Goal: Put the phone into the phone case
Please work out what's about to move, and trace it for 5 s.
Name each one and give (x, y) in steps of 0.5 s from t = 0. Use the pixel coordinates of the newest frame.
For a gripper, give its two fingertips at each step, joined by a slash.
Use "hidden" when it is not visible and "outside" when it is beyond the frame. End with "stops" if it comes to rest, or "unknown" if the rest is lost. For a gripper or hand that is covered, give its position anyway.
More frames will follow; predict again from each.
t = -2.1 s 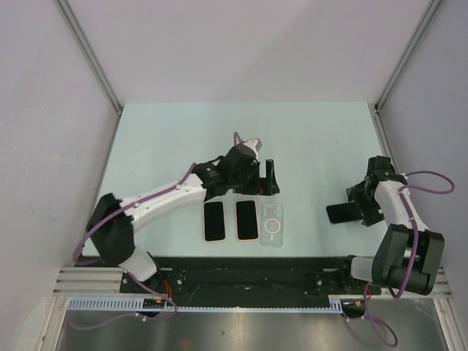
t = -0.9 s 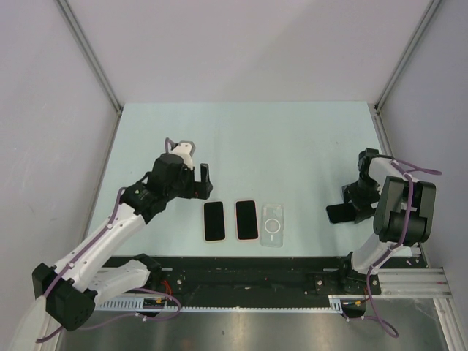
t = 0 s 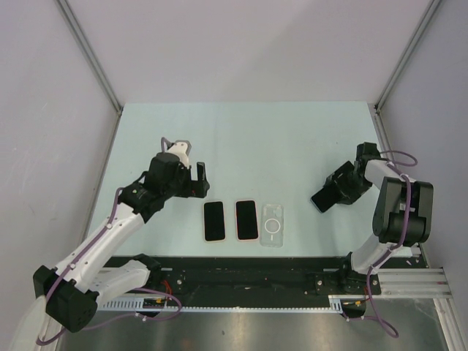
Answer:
black phone: (330, 195) (311, 200) (293, 208) (277, 215) (275, 219) (273, 222) stops
robot's left gripper: (183, 182)/(207, 185) (183, 182)/(207, 184) (182, 181)/(206, 183) (181, 182)/(206, 184) (181, 182)/(205, 184) (181, 182)/(205, 184) (180, 182)/(204, 183) (181, 182)/(205, 183) (188, 183)/(210, 185) (222, 193)/(237, 195) (250, 200)/(263, 203)
robot's right gripper: (326, 188)/(338, 202) (310, 189)/(325, 198) (287, 200)/(304, 206) (267, 210)/(285, 214) (264, 217)/(282, 219) (264, 217)/(282, 219) (265, 219)/(283, 220) (263, 220)/(285, 222) (266, 213)/(288, 216) (279, 212)/(294, 217) (277, 217)/(288, 221)

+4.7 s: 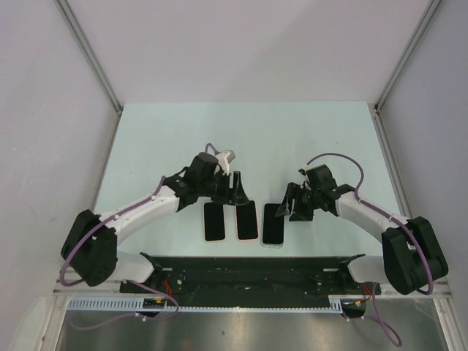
black phone: (273, 224) (273, 224) (273, 224) (273, 224) (273, 224) (273, 224) (275, 227) (281, 231) (280, 230) (279, 226) (275, 214)
clear phone case: (273, 225) (273, 225) (273, 225) (273, 226) (273, 226) (272, 226) (275, 229) (281, 232) (281, 231) (279, 228) (275, 215)
robot's left gripper: (234, 199)/(248, 201) (258, 204)/(270, 206) (267, 214)/(277, 216) (267, 214)/(278, 216) (261, 214)/(275, 216) (261, 214)/(272, 216) (266, 217)/(272, 218) (269, 223)/(275, 223) (269, 225)/(275, 225) (268, 225)/(276, 225) (251, 188)/(266, 190)
robot's right gripper: (277, 214)/(289, 218) (280, 218)/(293, 223) (282, 218)/(296, 225) (271, 222)/(287, 228) (272, 221)/(287, 227) (268, 220)/(284, 226) (268, 216)/(281, 224) (275, 211)/(282, 217) (282, 216)/(283, 217) (283, 217)/(283, 217) (279, 199)/(279, 200)

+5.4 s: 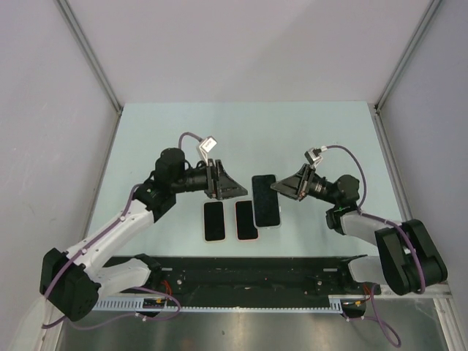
black phone: (265, 201) (261, 208) (260, 211) (260, 212) (259, 213) (259, 212) (259, 211) (257, 212) (256, 214) stops
clear phone case: (266, 202) (261, 209) (260, 211) (260, 213) (260, 213) (260, 213) (259, 212) (257, 213) stops
robot's left gripper: (239, 188)/(247, 191) (247, 190)/(251, 191) (250, 193)/(250, 193) (246, 194)/(250, 194) (249, 195)/(249, 195) (244, 195)/(249, 196) stops
robot's right gripper: (270, 185)/(270, 186) (264, 190)/(264, 190) (262, 191)/(260, 194) (260, 193)/(260, 193) (261, 192)/(259, 194) (259, 192)/(259, 192) (260, 189)/(260, 190) (259, 188)/(258, 189) (256, 189)/(256, 190) stops

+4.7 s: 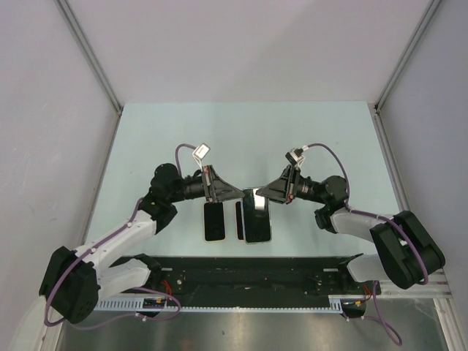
black phone: (256, 215) (257, 216) (259, 211) (260, 208) (261, 207) (263, 205) (264, 205) (263, 209) (265, 215) (266, 222) (267, 223)
clear phone case: (256, 216) (257, 216) (259, 211) (260, 208) (261, 207) (263, 205) (264, 205) (263, 209) (265, 215) (266, 222) (267, 223)
robot's left gripper: (244, 194)/(244, 194) (244, 195)/(244, 195) (247, 202)/(251, 204) (255, 210)/(255, 210) (256, 208)/(256, 208) (253, 210)/(256, 210) (256, 211)/(256, 211) (254, 214)/(254, 214) (255, 214)/(256, 214) (250, 197)/(252, 198) (254, 199)/(254, 199)
robot's right gripper: (256, 191)/(255, 192) (255, 192)/(255, 192) (260, 186)/(260, 186) (263, 182)/(262, 184) (262, 184)/(262, 185) (264, 183)/(264, 183) (267, 181)/(266, 182) (265, 187)/(264, 188) (264, 188)/(264, 188) (261, 203)/(260, 203) (261, 203)/(260, 203)

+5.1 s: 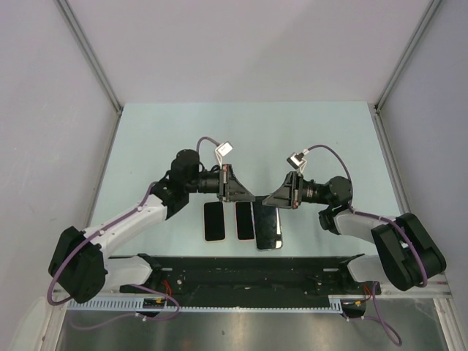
black phone: (267, 223) (267, 217) (269, 205) (270, 202) (272, 200) (273, 202) (273, 212) (272, 223) stops
clear phone case: (267, 223) (267, 217) (269, 205) (270, 202) (272, 200) (273, 202) (273, 212) (272, 223) stops
robot's left gripper: (255, 198)/(255, 198) (251, 197)/(258, 200) (251, 212)/(257, 214) (260, 215)/(260, 215) (261, 213)/(261, 213) (262, 212)/(262, 212) (236, 205)/(251, 208) (212, 195)/(232, 200) (209, 197)/(229, 203) (202, 180)/(222, 188) (199, 175)/(217, 185)
robot's right gripper: (261, 201)/(261, 202) (261, 199)/(261, 199) (269, 181)/(269, 181) (270, 181)/(270, 181) (275, 177)/(274, 179) (275, 177)/(275, 177) (275, 193)/(276, 194) (270, 205)/(270, 206) (270, 190)/(283, 196) (290, 171)/(307, 172) (300, 178)/(318, 181)

